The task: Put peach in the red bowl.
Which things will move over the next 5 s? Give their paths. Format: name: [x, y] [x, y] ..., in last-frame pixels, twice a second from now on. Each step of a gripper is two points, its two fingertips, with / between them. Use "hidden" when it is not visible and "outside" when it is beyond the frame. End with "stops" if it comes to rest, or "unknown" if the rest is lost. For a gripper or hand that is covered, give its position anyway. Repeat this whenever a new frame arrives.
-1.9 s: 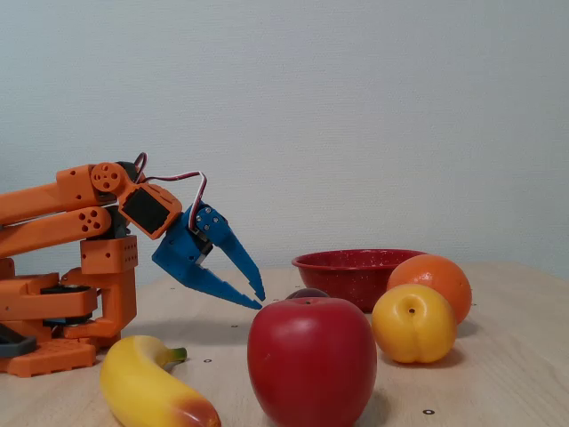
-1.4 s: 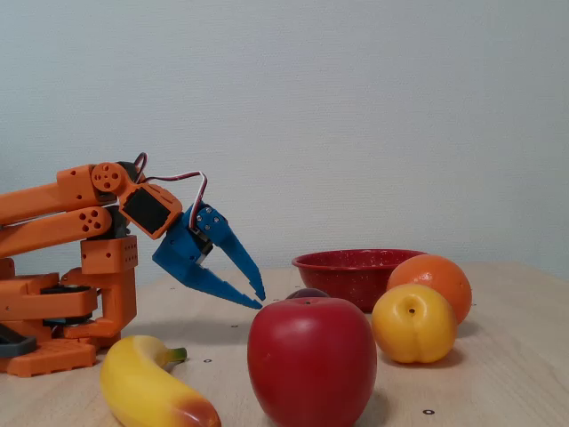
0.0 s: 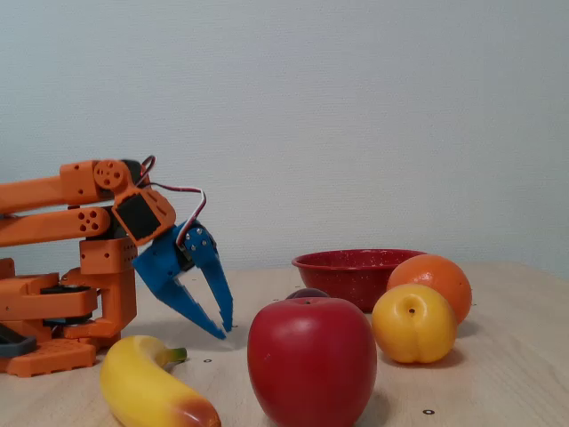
gripper: [223, 340]/[223, 340] [225, 271]/[225, 271] [216, 218]/[216, 218] [239, 212]/[239, 212] [302, 203]/[302, 203] [314, 231]/[314, 231] [320, 248]/[342, 242] [343, 273]/[379, 260] [348, 292]/[396, 275] [352, 287]/[412, 270] [333, 278]/[428, 271]

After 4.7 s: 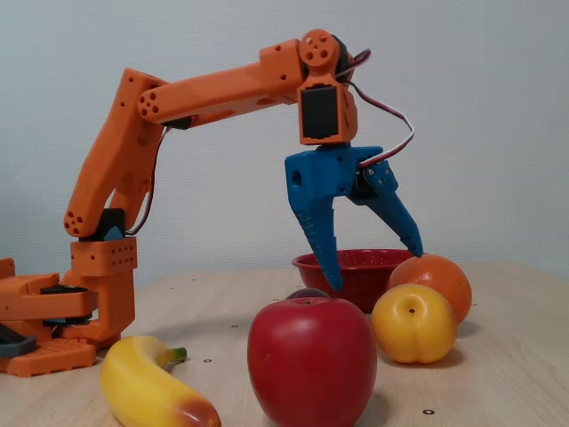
gripper: [335, 285]/[414, 274] [335, 275]/[435, 268] [355, 295]/[458, 286] [354, 308]/[454, 302] [350, 320]/[451, 319] [359, 322]/[460, 316] [362, 337]/[463, 332] [362, 338]/[461, 334] [365, 340]/[462, 334] [366, 343]/[453, 338] [368, 346]/[447, 341]

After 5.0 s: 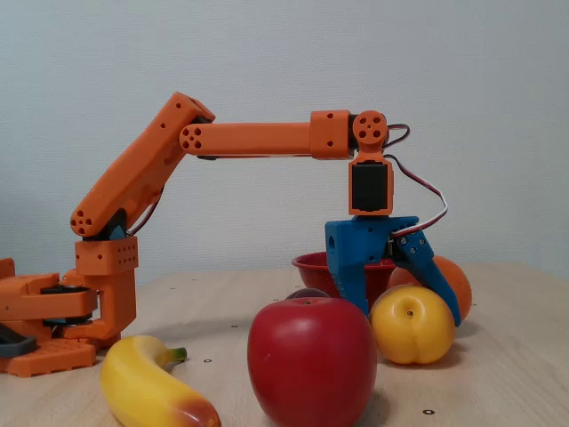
yellow peach: [413, 326] [413, 326] [408, 325] [389, 314] [384, 272] [373, 184] [346, 152] [311, 175] [333, 208] [366, 242] [367, 252]
gripper: [368, 346]/[447, 341] [369, 345]/[447, 339] [368, 345]/[446, 339] [347, 324]/[424, 321] [343, 293]/[424, 285] [340, 211]/[416, 187] [345, 189]/[391, 160] [295, 202]/[329, 175] [308, 249]/[339, 227] [352, 271]/[379, 247] [352, 277]/[377, 254]

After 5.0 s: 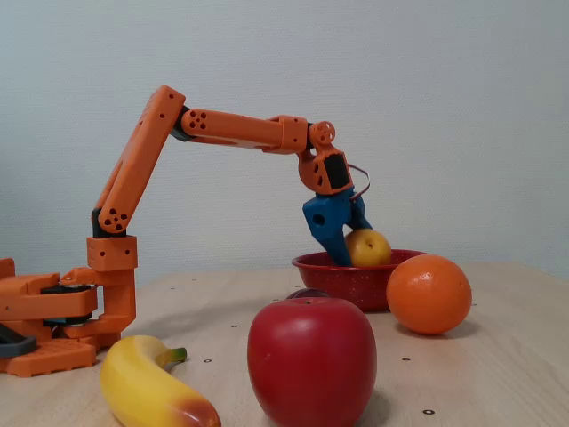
yellow peach: [367, 252] [379, 267] [386, 273] stops
gripper: [352, 277]/[377, 254] [354, 271]/[380, 245] [361, 261]/[385, 234] [370, 229]/[385, 212] [353, 199]/[353, 199] [327, 144]/[327, 144] [267, 130]/[267, 130] [212, 150]/[212, 150] [186, 170]/[186, 170] [232, 254]/[232, 253] [246, 332]/[246, 332]

